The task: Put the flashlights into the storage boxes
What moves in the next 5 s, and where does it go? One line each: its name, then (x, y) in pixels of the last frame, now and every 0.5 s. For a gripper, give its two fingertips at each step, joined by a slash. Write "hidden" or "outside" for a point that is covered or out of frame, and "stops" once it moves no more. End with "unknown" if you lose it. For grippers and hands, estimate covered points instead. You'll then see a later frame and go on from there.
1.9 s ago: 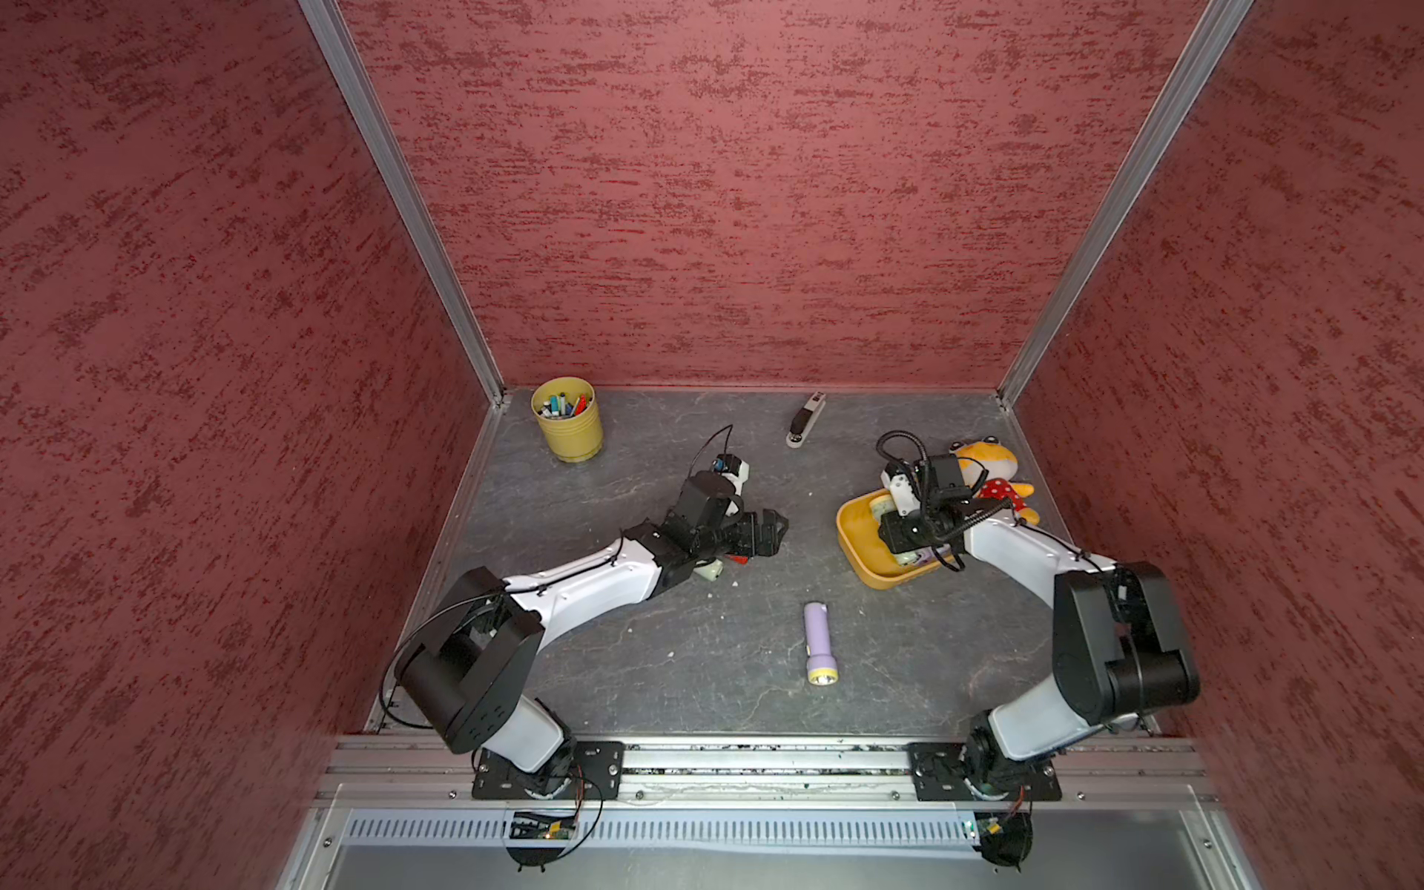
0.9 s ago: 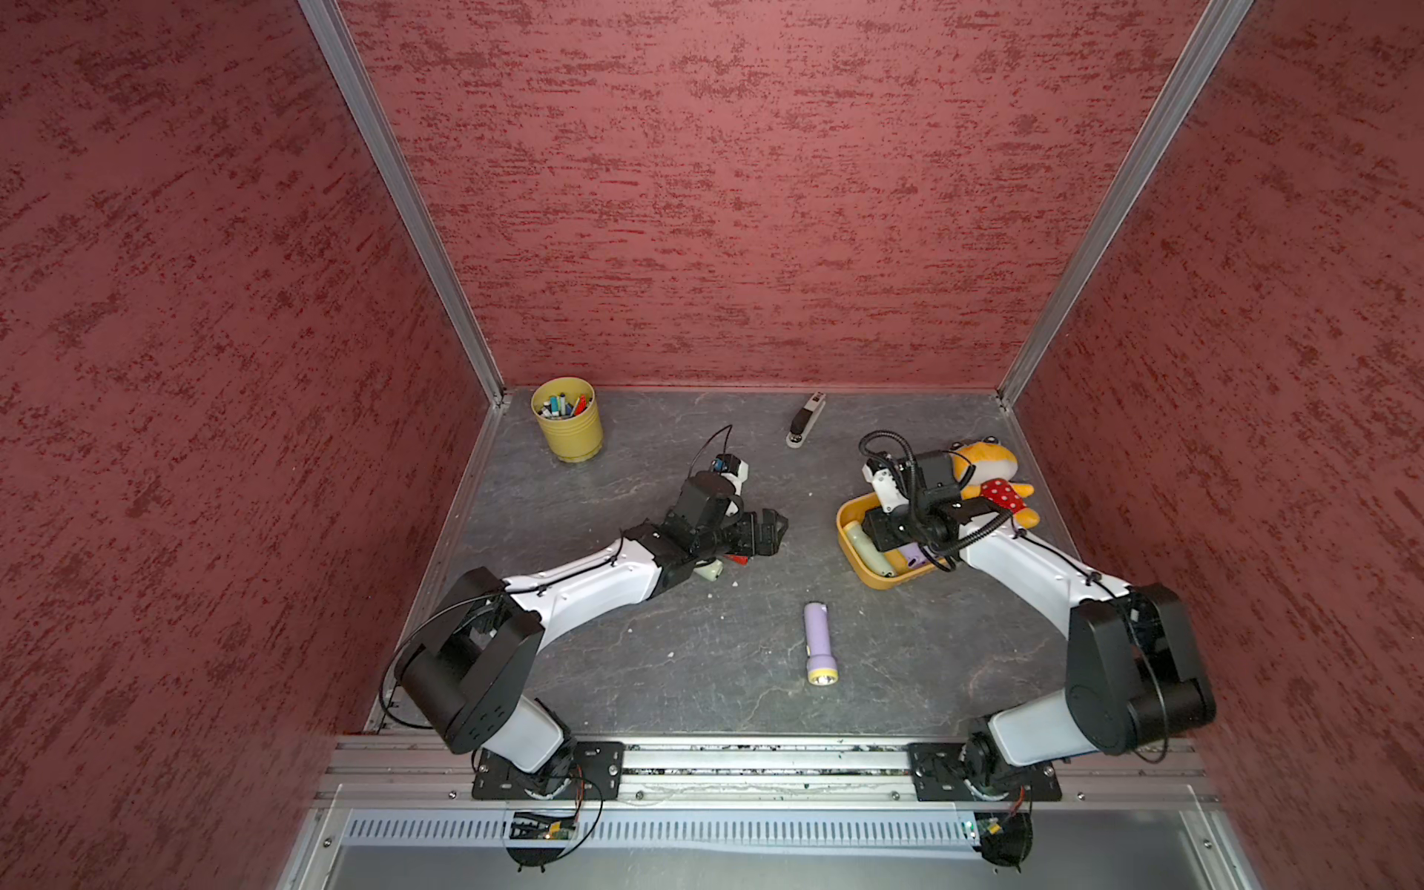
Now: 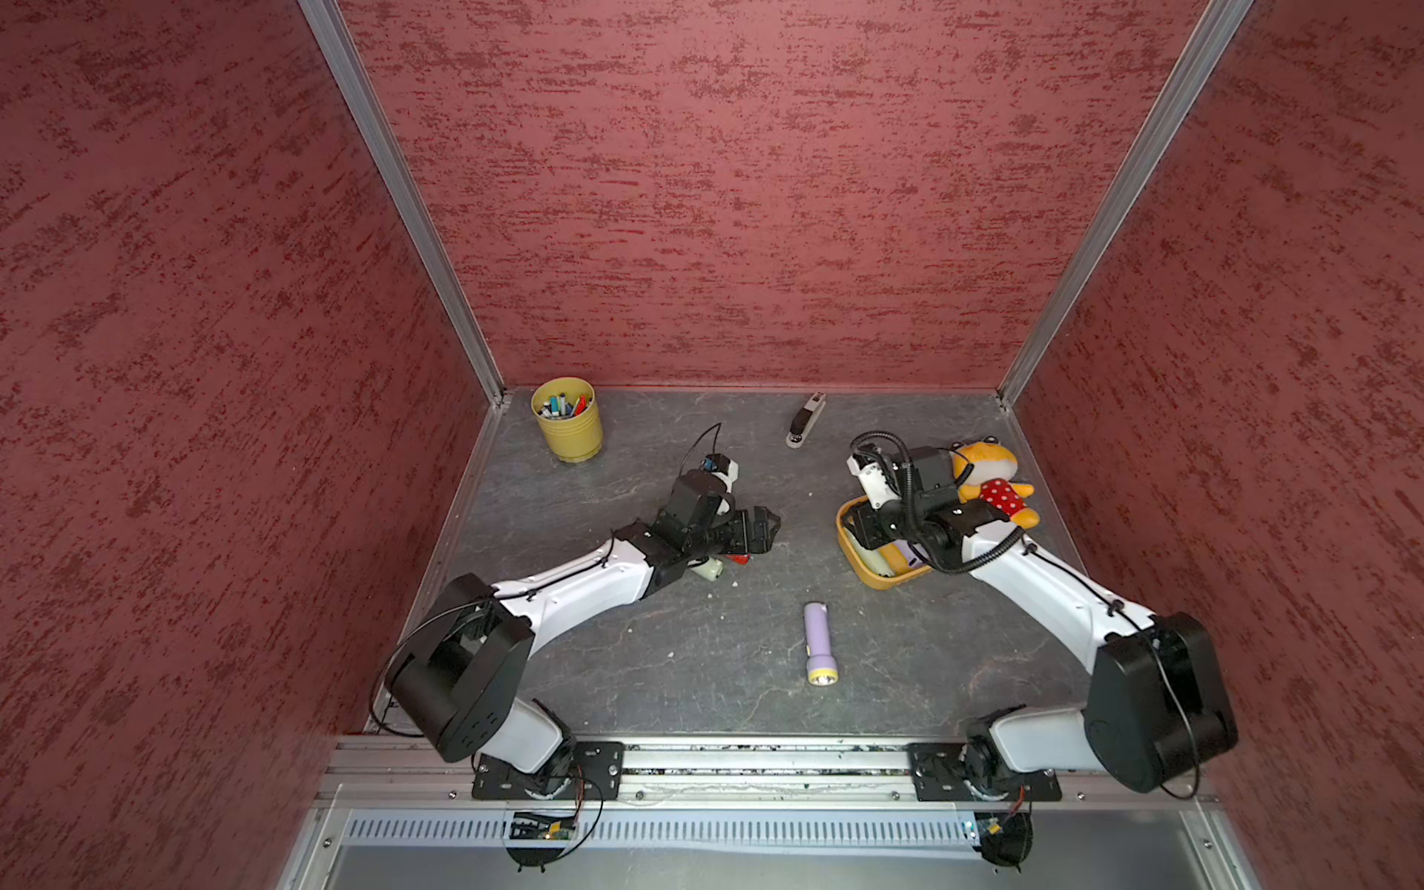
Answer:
pale green flashlight: (692, 558) (692, 558) (692, 558) (692, 558) (692, 556) (692, 548) (726, 518) (826, 504) (876, 514) (887, 529) (888, 534)
robot's left gripper: (731, 522)/(777, 522) (653, 541)/(698, 523) (599, 580)/(642, 550) (585, 584)/(627, 551) (588, 579)/(631, 548) (593, 571)/(637, 542) (635, 532)/(683, 516) (712, 519)/(761, 518) (745, 524)/(793, 527) stops
robot's right gripper: (843, 520)/(863, 512) (747, 513)/(767, 499) (676, 549)/(696, 531) (680, 557)/(700, 539) (681, 562)/(698, 546) (683, 562)/(697, 550) (705, 518)/(720, 507) (815, 506)/(833, 499) (868, 519)/(888, 514) (875, 529)/(895, 523) (876, 535)/(895, 528)

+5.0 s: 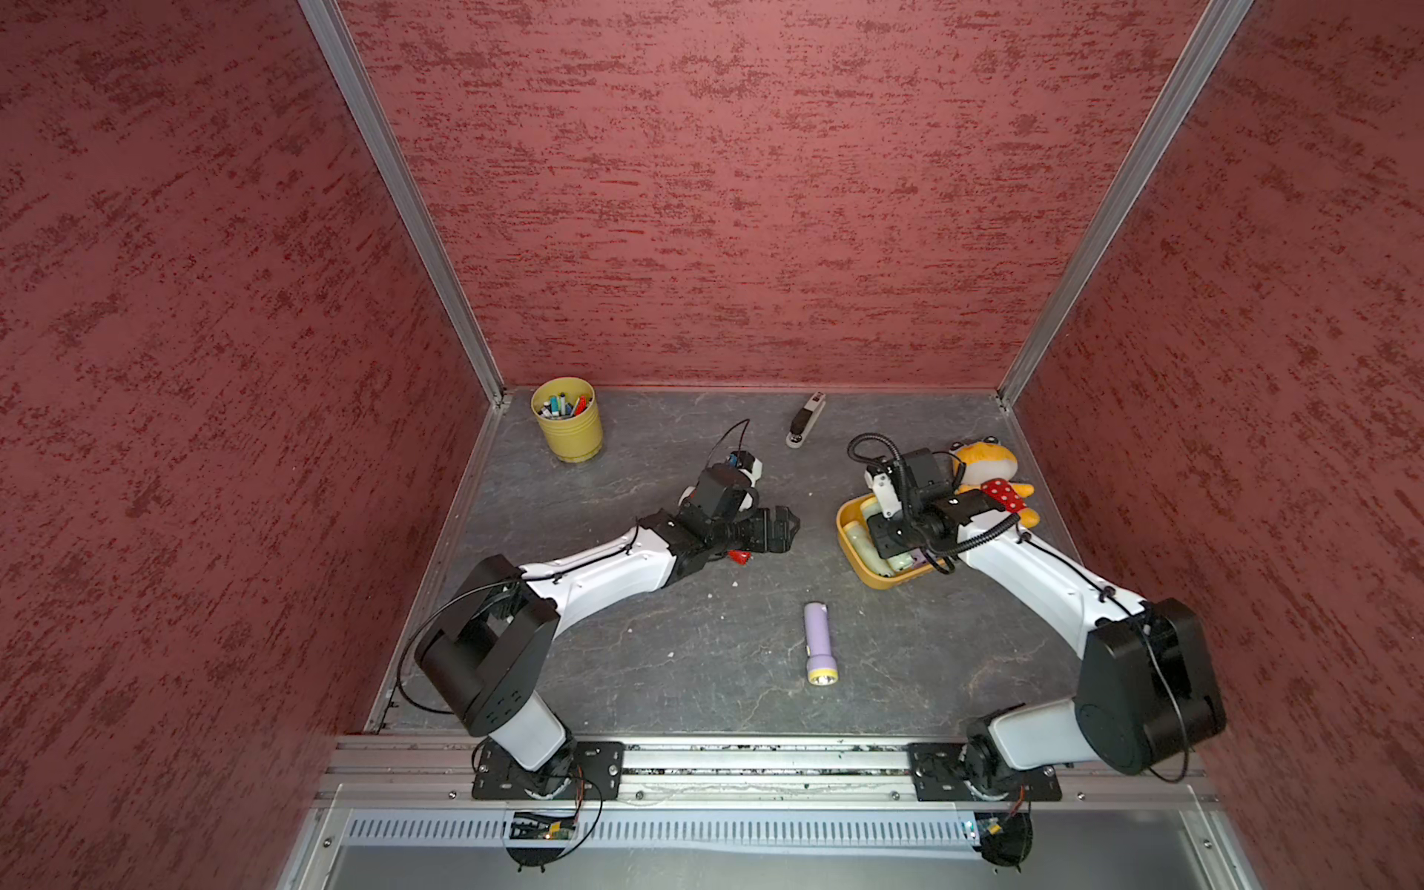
robot's left gripper: (751, 521)/(799, 524) (742, 521)/(789, 520) (739, 519)/(786, 518) (736, 518)/(783, 516) (736, 518)/(783, 516) (737, 516)/(783, 515) (744, 497)/(790, 499) (741, 488)/(786, 488) (669, 497)/(715, 489) (622, 524)/(666, 505) (623, 525)/(666, 505)
robot's right gripper: (876, 536)/(895, 529) (866, 539)/(884, 532) (875, 537)/(894, 530) (877, 534)/(896, 527) (882, 531)/(894, 527) (879, 527)/(890, 524) (878, 506)/(896, 503) (847, 489)/(871, 484) (756, 489)/(779, 479) (720, 525)/(743, 512) (722, 544)/(744, 531)

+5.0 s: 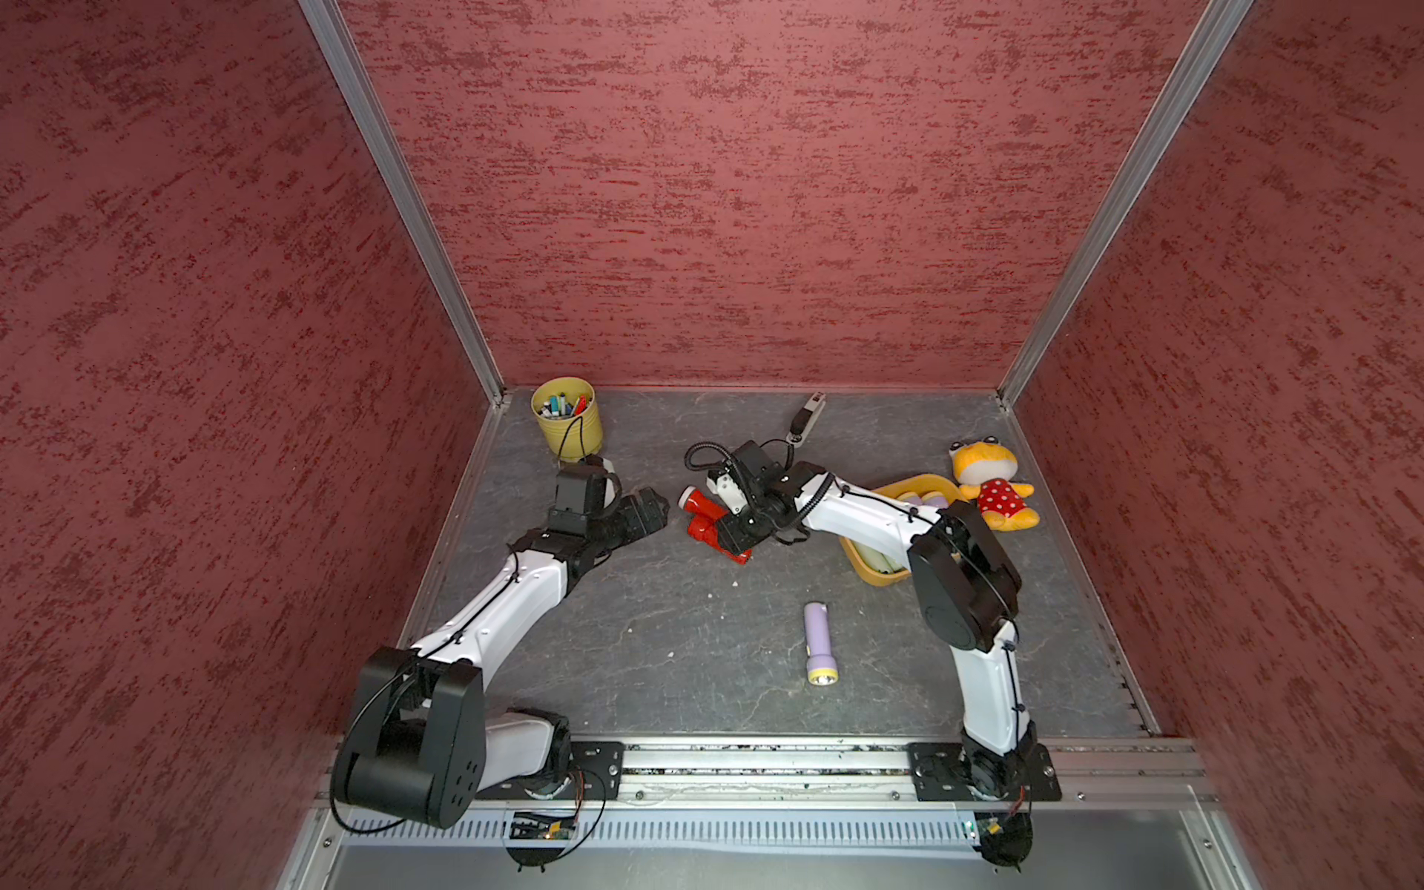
red flashlight: (721, 541) (721, 541) (723, 536) (729, 525) (732, 516) (732, 511) (732, 508) (732, 508) (733, 514) (747, 518) (835, 486)
robot's left gripper: (623, 525)/(666, 504) (625, 522)/(668, 502) (625, 522)/(668, 502) (628, 517)/(669, 499) (688, 496)/(723, 494) (709, 489)/(734, 488) (719, 480)/(735, 480) (719, 481)/(735, 481) (724, 487)/(740, 488) (720, 484)/(747, 485) (723, 480)/(756, 483)
robot's right gripper: (722, 543)/(744, 530) (726, 553)/(745, 541) (727, 555)/(743, 544) (727, 555)/(742, 544) (732, 534)/(747, 522) (725, 526)/(739, 514) (724, 527)/(738, 514) (722, 528)/(739, 513) (718, 516)/(733, 502) (731, 520)/(744, 508) (819, 487)/(836, 478)

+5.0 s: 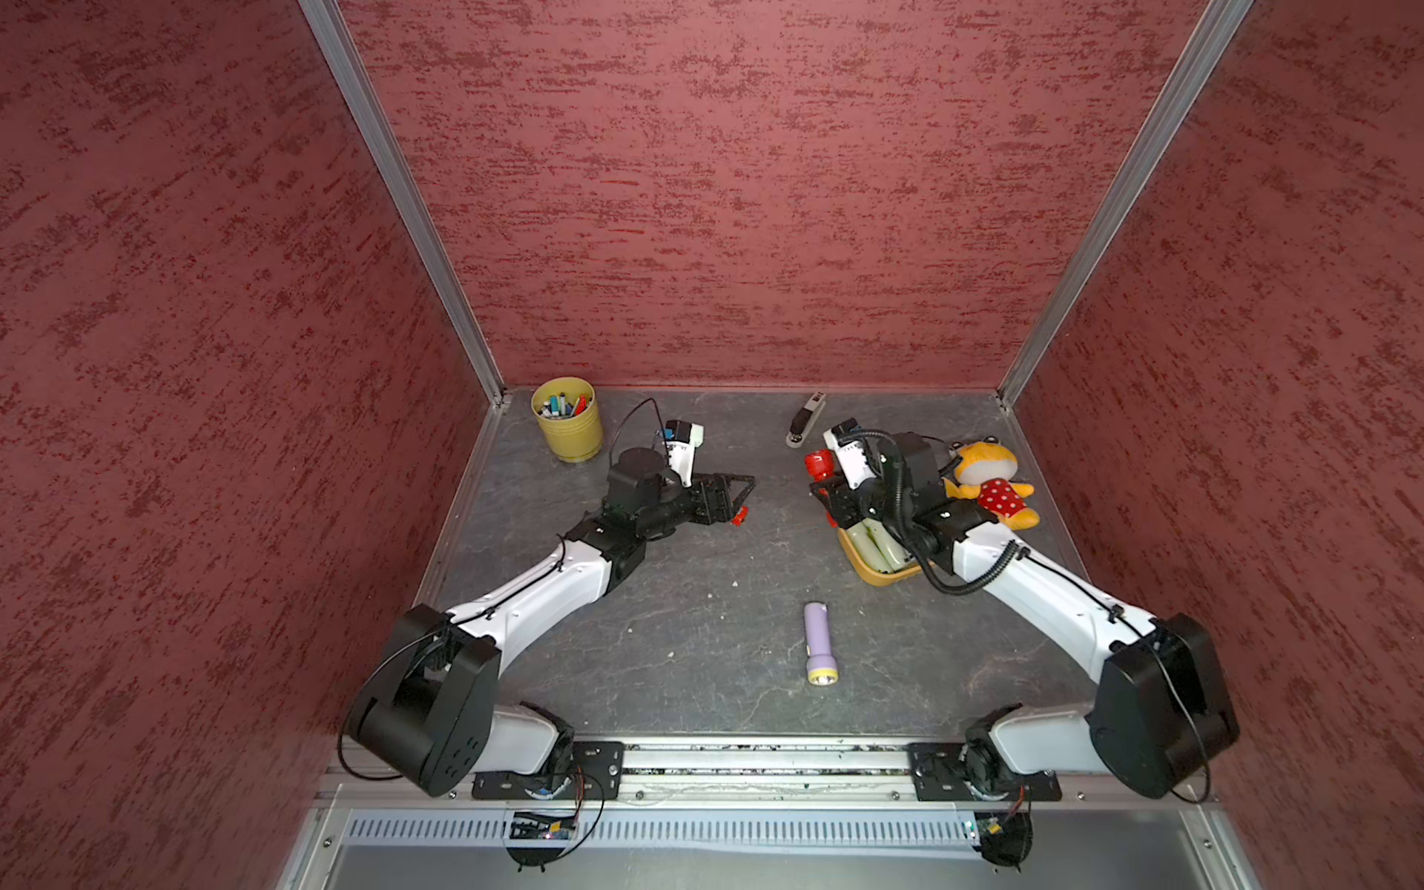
red flashlight: (832, 485) (881, 501) (897, 501) (901, 497) (901, 505) (903, 516) (907, 526) stops
robot's left gripper: (721, 479)/(754, 482) (740, 483)/(775, 489) (750, 486)/(786, 492) stops
robot's right gripper: (813, 487)/(831, 477) (874, 502)/(893, 496) (888, 501)/(906, 495) (889, 497)/(909, 491) (888, 507)/(906, 501) (890, 520)/(909, 514) (891, 520)/(914, 513) (900, 515)/(923, 509) (904, 509)/(932, 505) (896, 524)/(924, 521) (894, 526)/(922, 523)

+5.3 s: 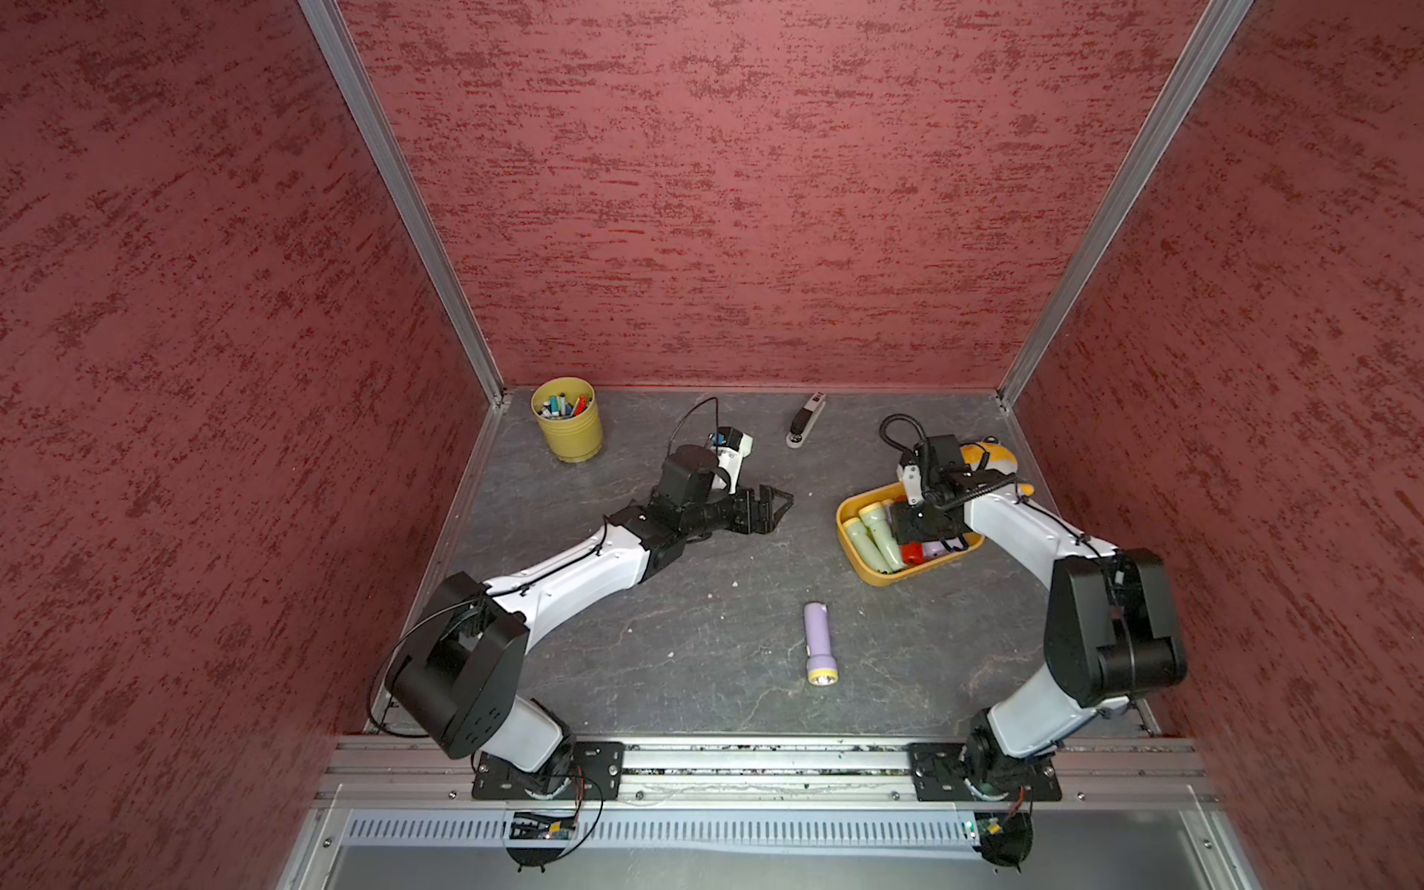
robot's left gripper: (754, 494)/(792, 500) (751, 496)/(789, 502) (747, 496)/(785, 502) (750, 494)/(787, 501) (752, 493)/(789, 500) (752, 492)/(789, 498) (752, 492)/(790, 498) (752, 492)/(789, 499) (730, 525)/(768, 527) (712, 538)/(750, 535) (709, 539)/(747, 536)
robot's right gripper: (895, 532)/(923, 528) (909, 523)/(931, 518) (927, 519)/(949, 511) (930, 502)/(960, 495) (920, 527)/(948, 523) (921, 529)/(944, 525) (914, 529)/(933, 523) (906, 495)/(935, 485) (849, 532)/(867, 507) (814, 604)/(827, 575) (800, 600)/(829, 598)

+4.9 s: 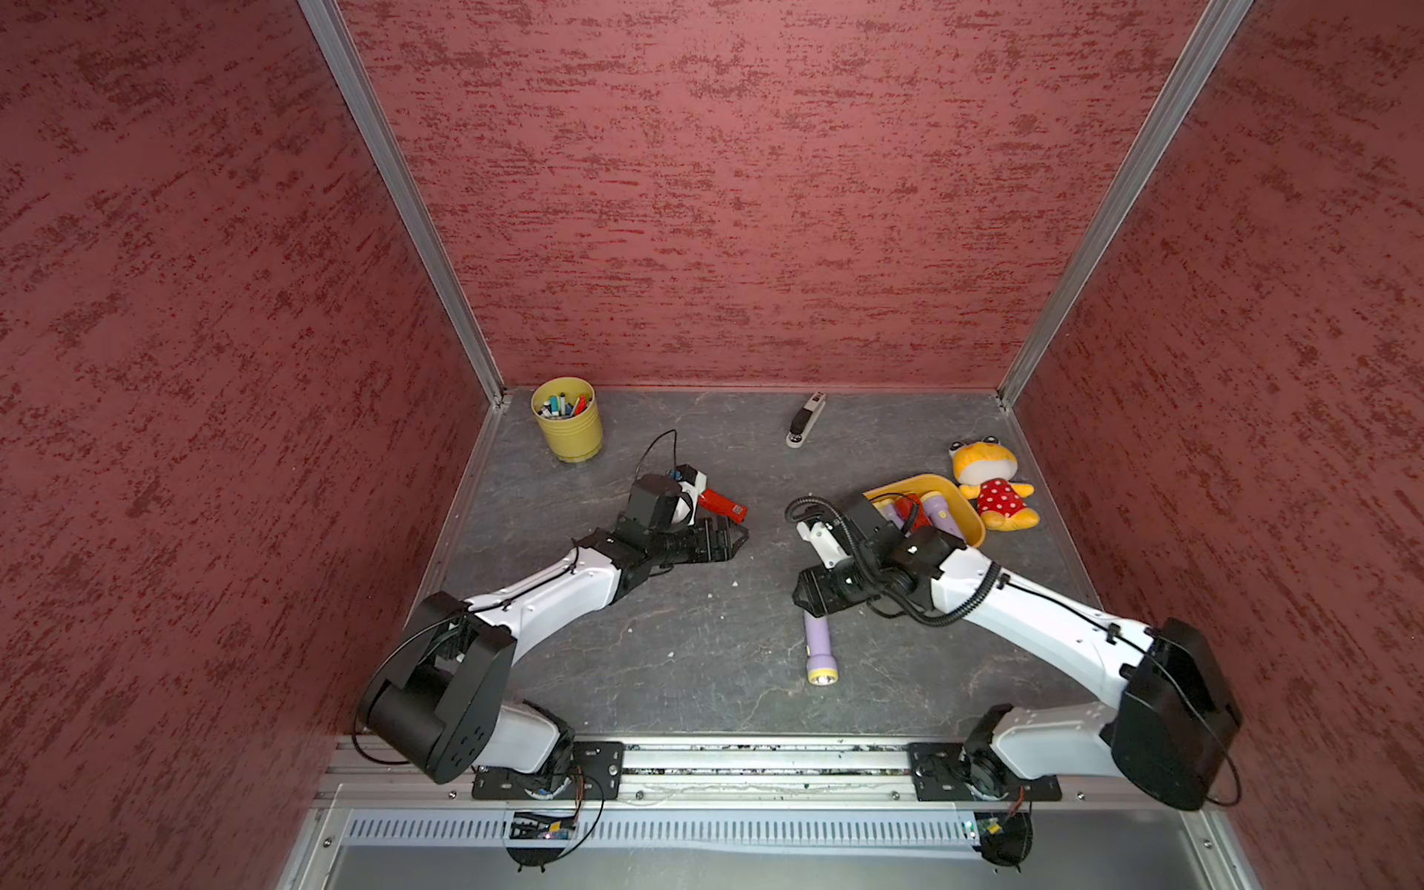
purple flashlight: (819, 643) (819, 643) (812, 645) (802, 629) (777, 587) (770, 561) (770, 553) (765, 549) (759, 548) (759, 555) (759, 567)
robot's left gripper: (709, 538)/(747, 535) (710, 540)/(747, 537) (710, 539)/(747, 537) (711, 537)/(748, 535) (731, 570)/(762, 571) (756, 580)/(776, 584) (763, 580)/(776, 583) (751, 574)/(766, 579) (737, 572)/(754, 576) (734, 580)/(750, 582) (734, 589)/(750, 590)
robot's right gripper: (796, 599)/(823, 589) (794, 617)/(827, 622) (792, 623)/(824, 628) (794, 623)/(813, 627) (775, 565)/(790, 573) (773, 536)/(786, 544) (775, 528)/(787, 536) (786, 516)/(808, 522) (804, 535)/(841, 509) (785, 556)/(798, 515) (771, 584)/(769, 543)

